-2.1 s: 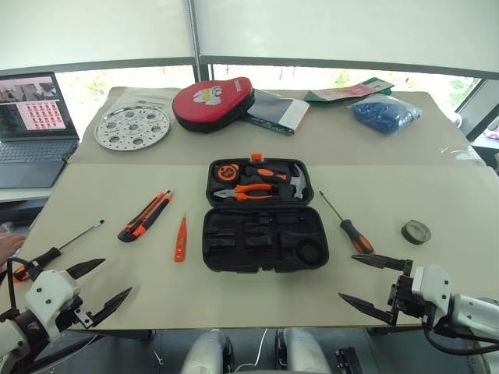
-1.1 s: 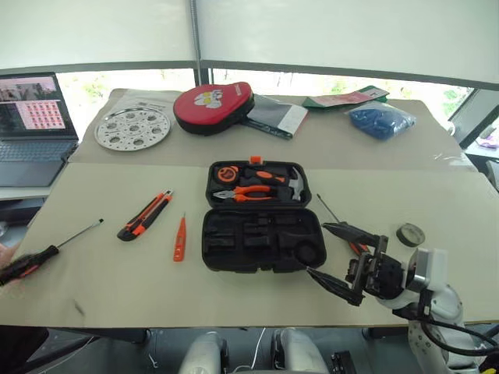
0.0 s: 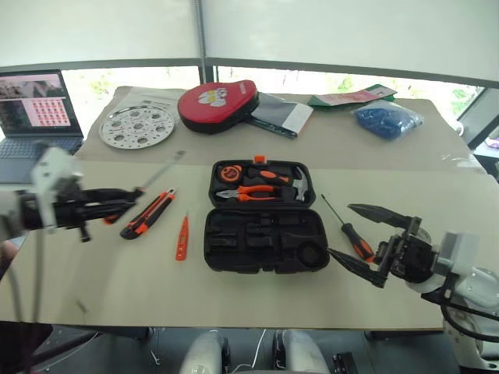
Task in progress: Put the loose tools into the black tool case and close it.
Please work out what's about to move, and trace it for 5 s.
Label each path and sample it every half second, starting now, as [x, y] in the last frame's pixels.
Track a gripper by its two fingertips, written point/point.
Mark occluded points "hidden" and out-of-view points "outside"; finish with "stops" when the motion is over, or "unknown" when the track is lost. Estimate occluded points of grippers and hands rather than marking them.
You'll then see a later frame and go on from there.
orange and black flathead screwdriver: [137, 192] [218, 209] [252, 216] stops
orange and black Phillips screwdriver: [350, 230] [350, 230] [350, 230] [350, 230] [350, 230] [350, 230] [350, 230] [350, 229] [353, 220] [335, 201] [284, 215]
left gripper: [140, 193]/[136, 203] [219, 206]/[215, 215] [250, 209]/[247, 216] [256, 198]/[254, 203] [261, 206]/[259, 210] [242, 200]/[247, 213] [192, 203]/[204, 233] [173, 228]/[183, 266] [188, 222]/[200, 263] [175, 219]/[190, 257] [170, 225]/[185, 262]
right gripper: [348, 206]/[327, 249] [358, 216]/[335, 255] [358, 222]/[335, 259] [355, 223]/[332, 259] [355, 222]/[331, 258] [380, 230]/[352, 260] [413, 237]/[382, 256] [388, 229]/[368, 242] [354, 219]/[350, 227] [335, 199]/[331, 208] [281, 210]/[279, 218]

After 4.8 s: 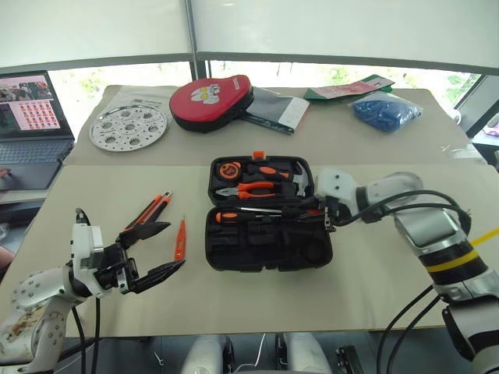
orange and black Phillips screwdriver: [287, 212] [279, 220] [277, 225] [277, 225] [278, 224] [273, 226] [277, 226] [274, 223] [274, 224] [278, 224] [279, 224]
left gripper: [171, 224]/[186, 260] [169, 227]/[184, 264] [171, 226]/[185, 263] [171, 225]/[186, 261] [172, 226]/[186, 262] [168, 232]/[182, 267] [167, 234]/[182, 268] [168, 230]/[183, 264] [156, 231]/[174, 262] [91, 248]/[120, 266] [41, 282]/[77, 286]
right gripper: [284, 206]/[281, 216] [277, 214]/[275, 222] [275, 218]/[276, 230] [276, 201]/[274, 223] [272, 216]/[271, 221] [258, 216]/[257, 221] [264, 215]/[264, 220] [265, 217]/[264, 222] [262, 211]/[261, 218] [295, 197]/[291, 215] [334, 216]/[326, 253]

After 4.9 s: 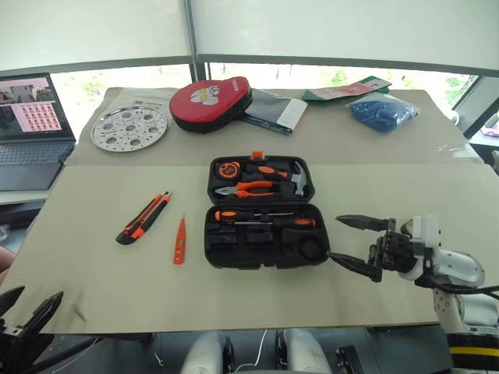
orange voltage tester pen: [180, 241] [180, 241] [176, 240] [203, 220] [234, 223] [242, 234] stops
left gripper: [25, 287]/[63, 291] [107, 262]/[135, 263] [165, 244]/[182, 243] [192, 223]/[196, 230] [222, 220]/[221, 232] [233, 226]/[231, 239] [236, 225]/[233, 239] [241, 224]/[239, 235] [250, 221]/[248, 227] [251, 226]/[249, 230] [223, 215]/[228, 227]
right gripper: [335, 217]/[327, 254] [331, 210]/[322, 251] [329, 205]/[319, 250] [338, 209]/[328, 252] [345, 216]/[333, 257] [345, 218]/[332, 259] [344, 217]/[330, 257] [342, 217]/[328, 255] [341, 218]/[326, 255] [342, 218]/[327, 255] [352, 215]/[335, 250]

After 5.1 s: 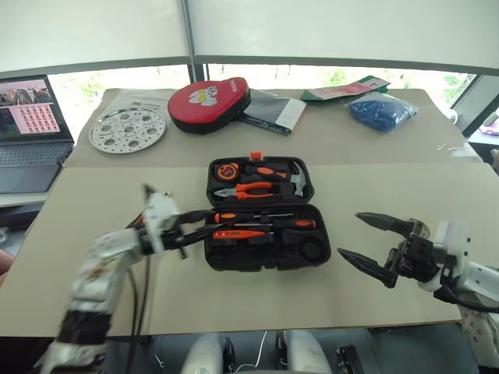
orange and black Phillips screwdriver: [279, 224] [279, 224] [279, 224] [279, 224] [279, 224] [282, 224] [285, 226] stops
orange voltage tester pen: [240, 233] [240, 233] [240, 233] [240, 233] [240, 233] [242, 234] [246, 234] stops
orange and black utility knife: [144, 217] [144, 217] [140, 220] [150, 217] [238, 245] [258, 249] [262, 252] [262, 256] stops
black tool case: [265, 215] [265, 215] [265, 215] [265, 215] [265, 215] [268, 216] [271, 216] stops
left gripper: [216, 212]/[222, 226] [41, 286]/[77, 294] [116, 222]/[143, 235] [149, 209]/[163, 221] [233, 240]/[236, 255] [254, 245]/[256, 260] [259, 245]/[262, 261] [255, 228]/[256, 247] [263, 244]/[262, 252] [268, 251]/[265, 255] [236, 224]/[239, 247]
right gripper: [355, 214]/[337, 249] [334, 227]/[320, 272] [326, 216]/[311, 261] [332, 212]/[316, 256] [363, 226]/[349, 271] [366, 231]/[353, 274] [362, 230]/[350, 274] [363, 232]/[350, 274] [363, 233]/[349, 274] [365, 232]/[349, 272] [404, 231]/[382, 263]

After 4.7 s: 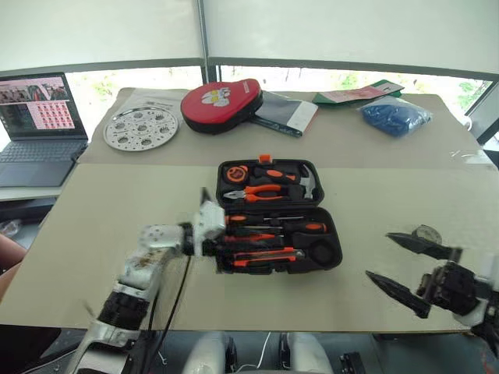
orange and black flathead screwdriver: [259, 219] [255, 219] [252, 220] [252, 220] [252, 220] [252, 220] [252, 220] [249, 220] [248, 223] [249, 231] [249, 231]
orange and black Phillips screwdriver: [289, 228] [286, 227] [283, 226] [283, 226] [283, 226] [283, 226] [283, 226] [281, 226] [279, 231] [280, 242] [280, 242]
orange voltage tester pen: [250, 237] [246, 237] [243, 237] [243, 237] [243, 237] [243, 237] [243, 237] [241, 237] [238, 241] [237, 250] [237, 250]
orange and black utility knife: [264, 258] [260, 257] [257, 256] [257, 256] [257, 256] [257, 256] [257, 256] [255, 257] [253, 262] [251, 273] [251, 273]
roll of black tape: [416, 232] [416, 232] [419, 234] [421, 232] [373, 228] [321, 237] [316, 248] [315, 249] [313, 255] [313, 270] [313, 270]
black tool case: [275, 219] [271, 219] [268, 218] [268, 218] [268, 218] [268, 218] [268, 218] [266, 218] [264, 221] [265, 231] [265, 231]
left gripper: [257, 231]/[259, 246] [221, 219]/[226, 247] [195, 210]/[203, 249] [203, 215]/[208, 255] [205, 222]/[209, 264] [207, 230]/[210, 273] [205, 233]/[208, 274] [204, 217]/[206, 238] [206, 210]/[206, 215] [207, 224]/[207, 228] [186, 197]/[205, 204]
right gripper: [385, 235]/[366, 271] [417, 229]/[393, 257] [438, 229]/[414, 247] [414, 235]/[404, 242] [368, 230]/[360, 238] [317, 237]/[311, 250] [310, 245]/[307, 263] [319, 214]/[315, 231] [324, 204]/[322, 209] [322, 226]/[321, 231] [338, 191]/[319, 202]

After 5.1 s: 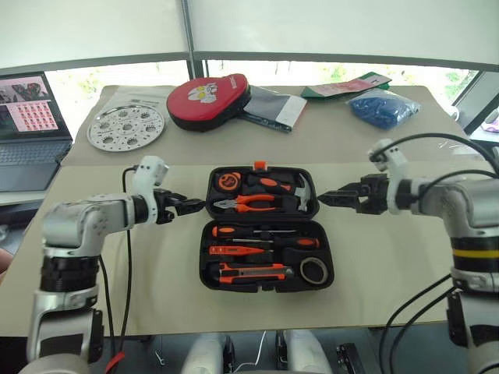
black tool case: [265, 231] [264, 223] [264, 216] [269, 229] [277, 257] [274, 261] [265, 250] [256, 231] stops
left gripper: [189, 198]/[206, 203] [195, 195]/[206, 200] [202, 192]/[205, 198] [196, 205]/[200, 216] [189, 220]/[195, 233] [199, 217]/[200, 222] [208, 225]/[208, 231] [207, 223]/[208, 228] [250, 204]/[252, 209] [262, 210]/[263, 214] [261, 211]/[262, 215]
right gripper: [337, 189]/[317, 198] [327, 188]/[315, 195] [317, 186]/[313, 192] [330, 203]/[329, 213] [352, 246]/[351, 258] [342, 280]/[339, 286] [312, 272]/[309, 277] [302, 242]/[300, 246] [310, 269]/[308, 273] [300, 264]/[298, 267] [293, 254]/[291, 258]

